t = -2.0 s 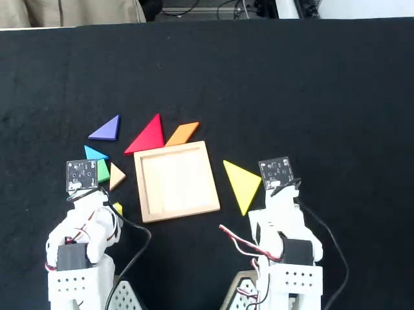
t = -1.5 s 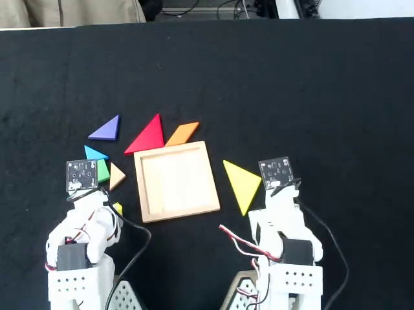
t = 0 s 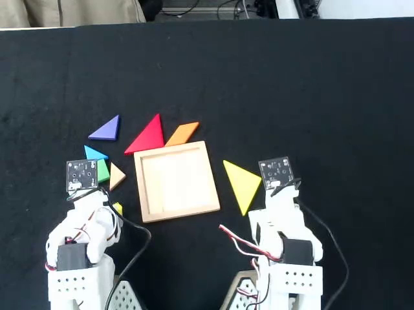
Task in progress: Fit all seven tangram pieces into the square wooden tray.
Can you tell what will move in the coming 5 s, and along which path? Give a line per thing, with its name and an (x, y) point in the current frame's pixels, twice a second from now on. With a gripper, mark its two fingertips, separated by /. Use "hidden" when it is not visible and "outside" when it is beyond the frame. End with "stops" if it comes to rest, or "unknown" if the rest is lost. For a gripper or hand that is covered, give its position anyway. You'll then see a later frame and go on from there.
large yellow triangle: (243, 185) (243, 185) (243, 185) (243, 185) (243, 185) (243, 185) (243, 185) (243, 185) (243, 185) (243, 184) (232, 182)
left gripper: (118, 205)/(94, 208) (118, 205)/(94, 208) (116, 192)/(92, 195) (112, 159)/(86, 161) (115, 149)/(90, 154) (121, 152)/(95, 162) (123, 153)/(97, 165) (123, 153)/(97, 165) (123, 154)/(97, 166) (123, 154)/(97, 166) (118, 154)/(92, 166)
right gripper: (267, 208)/(285, 205) (267, 208)/(285, 205) (270, 196)/(291, 193) (280, 167)/(306, 162) (264, 163)/(292, 156) (237, 169)/(263, 159) (228, 176)/(254, 164) (230, 185)/(257, 172) (231, 183)/(255, 172) (231, 182)/(254, 172) (221, 180)/(242, 170)

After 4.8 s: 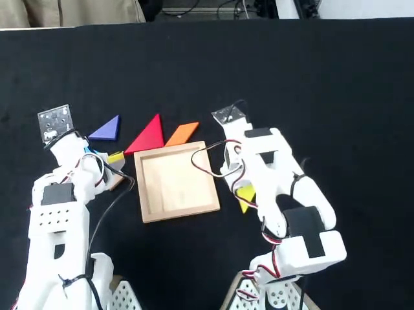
large yellow triangle: (243, 183) (215, 179) (188, 174) (168, 175) (158, 185) (154, 189) stops
left gripper: (124, 154)/(97, 166) (110, 153)/(86, 167) (97, 151)/(74, 168) (86, 147)/(66, 169) (85, 144)/(65, 168) stops
right gripper: (232, 181)/(253, 172) (204, 177)/(226, 167) (177, 173)/(198, 162) (158, 175)/(178, 163) (147, 185)/(167, 172) (141, 185)/(162, 172) (175, 161)/(188, 154) (172, 176)/(184, 168) (170, 177)/(182, 169) (166, 179)/(177, 171) (166, 182)/(178, 174)

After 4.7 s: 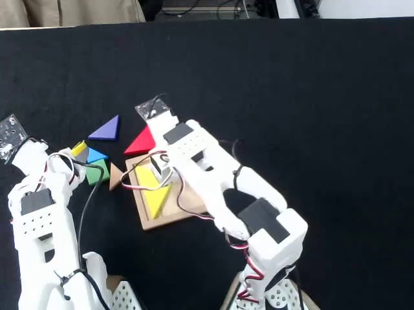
large yellow triangle: (153, 189) (151, 189) (150, 190) (149, 190) (149, 191) (149, 191) (149, 191) (156, 186) (164, 181) (171, 177) (171, 177)
square wooden tray: (171, 185) (171, 185) (170, 185) (170, 185) (169, 185) (169, 185) (169, 185) (177, 182) (185, 179) (193, 176) (193, 176)
left gripper: (86, 143)/(65, 168) (86, 143)/(65, 168) (86, 143)/(65, 168) (86, 143)/(65, 168) (86, 143)/(65, 168) (86, 143)/(65, 168) (86, 143)/(65, 168) (98, 141)/(75, 163) (110, 139)/(85, 158) (122, 138)/(95, 153) (167, 127)/(135, 125)
right gripper: (163, 180)/(175, 172) (169, 183)/(180, 176) (165, 184)/(177, 177) (163, 185)/(175, 177) (171, 177)/(182, 170) (180, 168)/(192, 161) (190, 159)/(201, 152) (204, 157)/(216, 152) (218, 155)/(230, 151) (232, 154)/(245, 150) (265, 159)/(278, 158)

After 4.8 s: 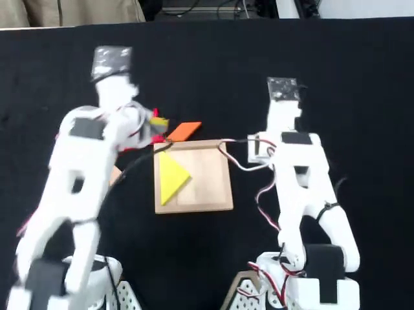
large red triangle: (148, 133) (148, 133) (147, 133) (143, 132) (142, 132) (142, 129) (150, 127) (172, 128) (208, 136) (230, 141) (230, 141)
left gripper: (168, 123)/(134, 125) (166, 132)/(137, 125) (165, 140)/(139, 125) (162, 140)/(138, 124) (161, 140)/(139, 125) (159, 138)/(139, 123) (169, 131)/(148, 119) (184, 121)/(160, 120) (186, 125)/(162, 134) (161, 140)/(137, 147) (121, 145)/(99, 152)
right gripper: (265, 158)/(278, 157) (265, 160)/(279, 159) (266, 161)/(279, 161) (266, 161)/(279, 161) (266, 161)/(279, 161) (266, 161)/(279, 161) (266, 161)/(279, 161) (266, 161)/(279, 161) (266, 161)/(279, 161) (265, 162)/(279, 160) (252, 166)/(269, 154)

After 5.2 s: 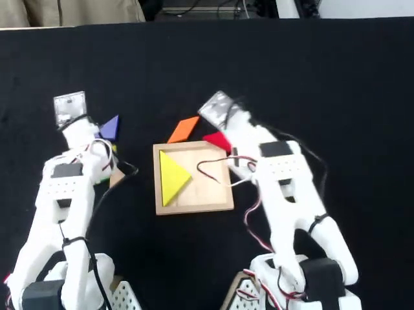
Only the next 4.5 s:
large red triangle: (230, 141) hidden hidden hidden hidden hidden hidden hidden hidden (191, 195)
right gripper: (241, 170)/(258, 150) (234, 169)/(248, 145) (233, 161)/(244, 138) (232, 155)/(242, 135) (231, 155)/(240, 135) (221, 174)/(228, 154) (212, 193)/(216, 172) (204, 208)/(206, 187) stops

